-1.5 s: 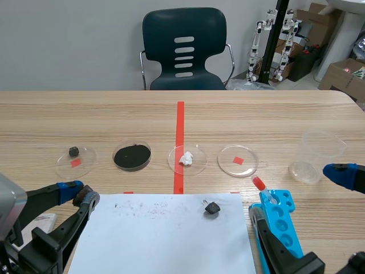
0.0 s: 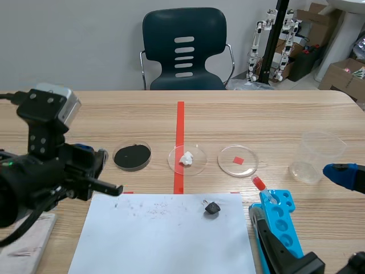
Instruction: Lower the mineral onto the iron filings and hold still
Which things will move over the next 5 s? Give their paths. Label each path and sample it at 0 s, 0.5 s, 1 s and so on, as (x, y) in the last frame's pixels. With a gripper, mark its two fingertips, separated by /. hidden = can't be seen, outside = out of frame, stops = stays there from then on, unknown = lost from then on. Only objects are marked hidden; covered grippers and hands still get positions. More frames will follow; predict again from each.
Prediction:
dark mineral chunk: hidden hidden hidden hidden hidden hidden hidden hidden (98, 144) (106, 182) (106, 191)
robot's left gripper: (95, 156)/(102, 157) (108, 147)/(113, 147) (122, 149)/(126, 148) (129, 149)/(133, 148) (130, 155)/(135, 154) (130, 155)/(135, 154) (131, 150)/(135, 149) (106, 117)/(111, 117) (102, 137)/(108, 141) (109, 180)/(116, 185) (108, 186)/(115, 192)

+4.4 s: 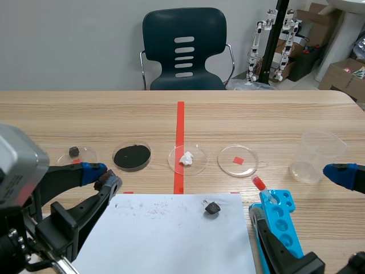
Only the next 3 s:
dark mineral chunk: (106, 180) (106, 191) stops
robot's left gripper: (107, 175)/(114, 180) (108, 186)/(115, 192) stops

